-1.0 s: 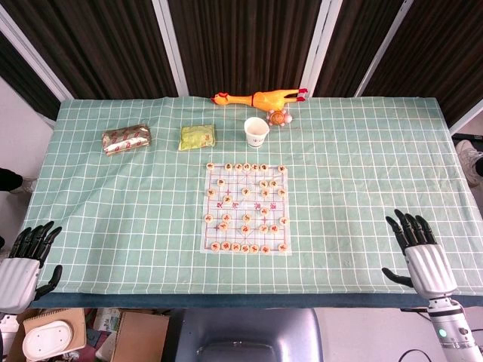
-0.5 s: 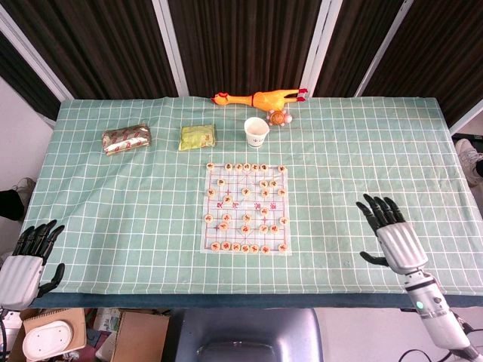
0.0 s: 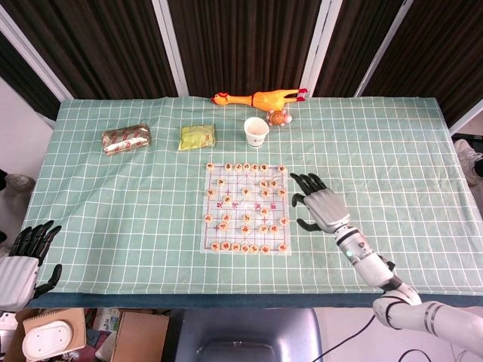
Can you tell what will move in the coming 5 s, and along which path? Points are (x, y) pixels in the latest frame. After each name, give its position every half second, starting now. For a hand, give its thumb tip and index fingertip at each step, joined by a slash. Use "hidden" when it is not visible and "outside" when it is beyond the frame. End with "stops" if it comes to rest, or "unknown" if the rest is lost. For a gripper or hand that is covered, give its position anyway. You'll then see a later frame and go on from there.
round wooden xiangqi piece with red character: (263, 228) (263, 228) (263, 228) (263, 228) (262, 225) (250, 215) stops
right robot hand: (297, 220)/(294, 205) (273, 227)/(269, 213) (267, 233)/(262, 220) (264, 233)/(261, 223) (262, 231)/(259, 220) (249, 220)/(247, 210) (246, 220)/(244, 209) (247, 223)/(244, 211) (254, 224)/(247, 203) (306, 232)/(299, 194) (400, 266)/(411, 220)

